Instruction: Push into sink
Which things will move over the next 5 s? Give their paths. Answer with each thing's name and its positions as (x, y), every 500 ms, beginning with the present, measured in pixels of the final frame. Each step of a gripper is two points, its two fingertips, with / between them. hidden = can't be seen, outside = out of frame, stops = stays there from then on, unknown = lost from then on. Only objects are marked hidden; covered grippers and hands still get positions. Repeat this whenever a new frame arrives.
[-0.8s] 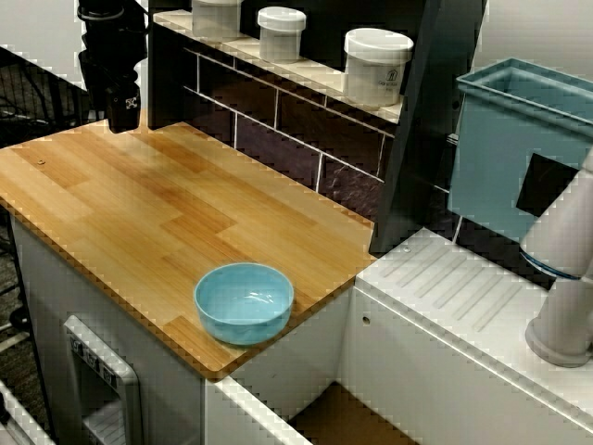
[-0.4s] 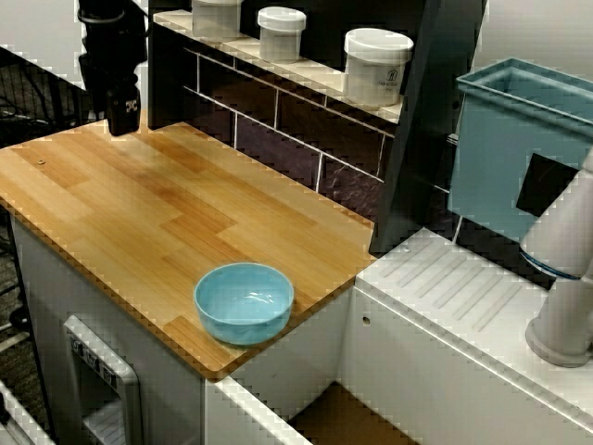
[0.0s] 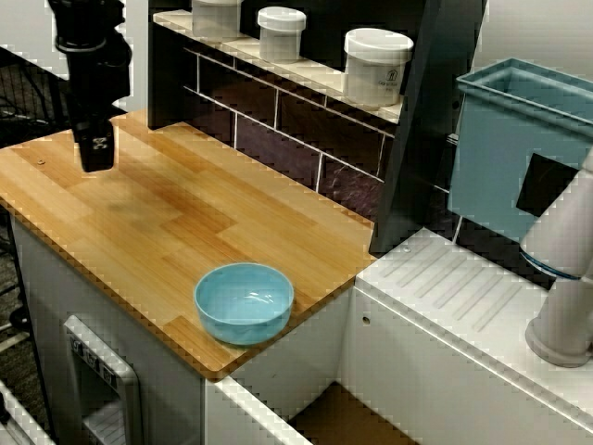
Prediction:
light blue bowl: (244, 303) (244, 303) (244, 303) (244, 303) (246, 303) (252, 304) (258, 304) (269, 304) (324, 358) (341, 399) (339, 404)
black robot gripper: (98, 170)/(96, 160) (107, 186)/(108, 176) (120, 220)/(125, 209) (124, 247)/(131, 234) (135, 270)/(144, 255) (156, 285)/(166, 270) (177, 301)/(188, 286) (200, 312)/(211, 297) (234, 325)/(244, 309) (246, 319)/(254, 303) (241, 295)/(248, 280)

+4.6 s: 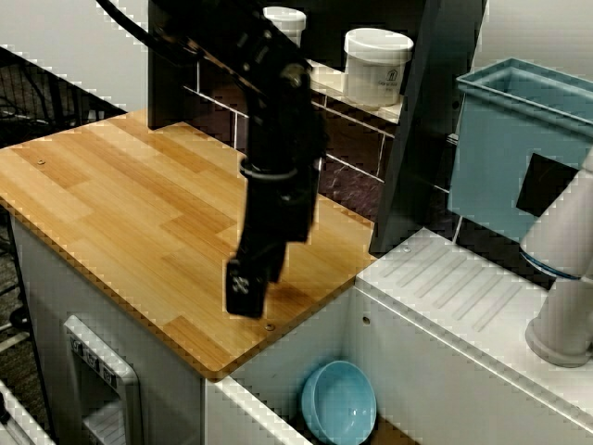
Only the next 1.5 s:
black robot gripper: (245, 315)/(253, 299) (241, 290)/(247, 276) (236, 265)/(240, 252) (232, 240)/(234, 228)

